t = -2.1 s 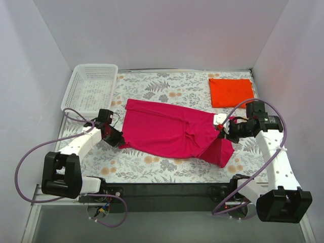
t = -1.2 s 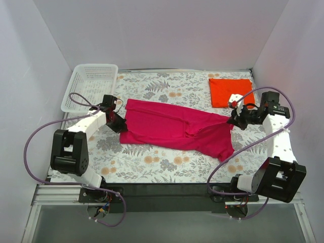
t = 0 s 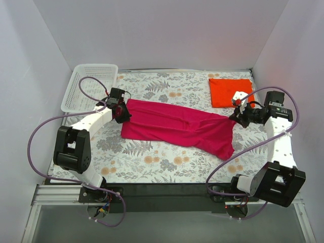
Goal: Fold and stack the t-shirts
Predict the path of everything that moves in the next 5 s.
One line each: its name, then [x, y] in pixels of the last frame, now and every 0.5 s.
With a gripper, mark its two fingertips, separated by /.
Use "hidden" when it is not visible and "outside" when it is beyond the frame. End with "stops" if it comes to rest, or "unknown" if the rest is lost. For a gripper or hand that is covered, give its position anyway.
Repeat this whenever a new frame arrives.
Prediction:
robot's left gripper: [127, 120]/[129, 119] [128, 119]/[130, 119] [130, 118]/[131, 117] [130, 117]/[132, 116] [131, 116]/[133, 115] [131, 117]/[132, 117] [130, 117]/[132, 117] [130, 117]/[132, 117] [130, 117]/[132, 117] [129, 117]/[133, 116] [129, 107]/[143, 103]
robot's right gripper: [229, 118]/[229, 117] [228, 120]/[228, 120] [228, 122]/[229, 121] [228, 123]/[228, 123] [226, 122]/[227, 122] [225, 118]/[226, 117] [220, 112]/[221, 111] [219, 107]/[220, 106] [215, 108]/[216, 107] [216, 109]/[220, 106] [227, 123]/[234, 116]

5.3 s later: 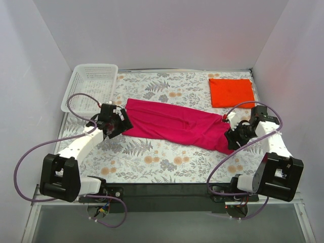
robot's left gripper: [119, 132]/[132, 126] [119, 138]/[129, 130] [124, 133]/[125, 132] [119, 130]/[121, 129] [120, 135]/[122, 133] [116, 126]/[128, 118] [119, 128]/[131, 122] [119, 127]/[132, 121] [123, 127]/[134, 122] [121, 124]/[132, 119] [119, 130]/[130, 125]
robot's right gripper: [229, 148]/[234, 141] [228, 152]/[232, 146] [228, 152]/[229, 150] [238, 152]/[239, 151] [240, 156]/[243, 153] [238, 130]/[242, 126] [234, 121]/[240, 121] [234, 120]/[238, 121] [234, 120]/[238, 120] [235, 120]/[236, 120] [236, 117]/[237, 117]

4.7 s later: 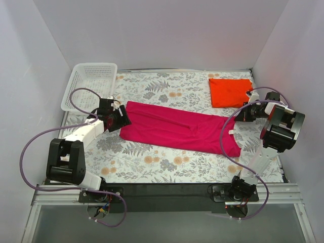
magenta t-shirt: [179, 129] [180, 128] [181, 127] [181, 129] [179, 133] [169, 134] [160, 130] [153, 125] [149, 120] stops
robot's left gripper: [120, 127]/[131, 123] [120, 133]/[130, 128] [125, 133]/[128, 132] [127, 137]/[128, 136] [124, 152]/[125, 150] [115, 153]/[116, 151] [112, 155]/[113, 153] [111, 157]/[112, 155] [109, 158]/[110, 156] [110, 150]/[110, 148] [115, 150]/[115, 148]
robot's right gripper: [235, 119]/[236, 119] [236, 116]/[237, 116] [236, 113]/[236, 113] [233, 112]/[234, 111] [224, 108]/[225, 108] [208, 103]/[209, 103] [194, 91]/[194, 91] [185, 84]/[186, 84] [176, 78]/[180, 75] [194, 81]/[202, 78] [194, 108]/[201, 107]

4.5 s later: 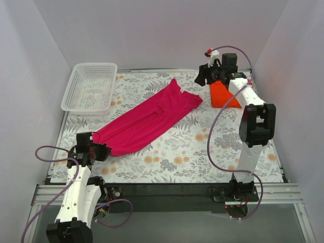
magenta t-shirt: [148, 120] [148, 120] [148, 120] [148, 119] [154, 115] [158, 116] [158, 117] [158, 117] [157, 117] [157, 117] [160, 118]
robot's left gripper: [110, 150]/[111, 148] [115, 150]/[115, 148] [115, 149]/[116, 147] [116, 150]/[116, 148] [125, 152]/[125, 150] [135, 155]/[138, 150] [121, 142]/[128, 130] [104, 144]/[109, 131] [98, 147]/[103, 134] [92, 140]/[98, 127] [92, 142]/[99, 129]
robot's right gripper: [194, 81]/[202, 78] [194, 108]/[201, 107] [196, 103]/[202, 104] [199, 97]/[200, 97] [203, 86]/[204, 86] [202, 88]/[210, 87] [190, 109]/[193, 100] [156, 162]/[154, 148] [143, 163]/[144, 150] [136, 167]/[136, 156] [145, 163]/[145, 161]

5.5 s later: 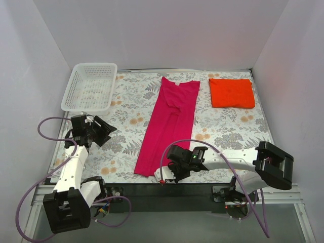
magenta t-shirt: [170, 128] [170, 130] [170, 130] [170, 130] [168, 129] [164, 125] [160, 123] stops
robot's left gripper: [110, 137]/[116, 128] [134, 131]/[141, 125] [149, 102]/[155, 98] [157, 95]/[161, 92] [161, 94]/[162, 93] [142, 90]/[143, 89] [138, 90]/[142, 85] [144, 102]/[154, 105] [140, 137]/[146, 151] [149, 158]/[150, 172] [148, 163]/[148, 173]
robot's right gripper: [177, 177]/[176, 176] [186, 160]/[181, 144] [213, 121]/[224, 115] [214, 120]/[223, 116] [214, 120]/[223, 116] [214, 120]/[223, 117] [203, 132]/[210, 123] [189, 155]/[185, 140] [188, 169]/[183, 158] [187, 166]/[183, 155] [186, 165]/[183, 156]

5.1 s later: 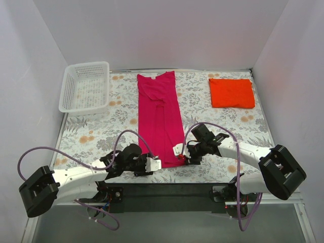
magenta t-shirt: [160, 123] [160, 123] [160, 119] [159, 112] [159, 107] [159, 105] stops
robot's left gripper: [149, 162]/[150, 171] [148, 166]/[149, 168] [154, 163]/[154, 165] [153, 133]/[154, 135] [151, 113]/[151, 115] [149, 110]/[150, 111] [148, 104]/[149, 106] [147, 101]/[148, 103] [142, 91]/[149, 99] [134, 103]/[144, 106] [135, 129]/[144, 126]
robot's right gripper: [186, 165]/[183, 157] [184, 163]/[184, 161] [181, 153]/[180, 152] [179, 128]/[179, 127] [176, 111]/[176, 111] [176, 108]/[176, 108] [176, 105]/[176, 104] [175, 100]/[176, 100] [176, 96]/[181, 93] [180, 125]/[185, 121] [178, 124]/[184, 124]

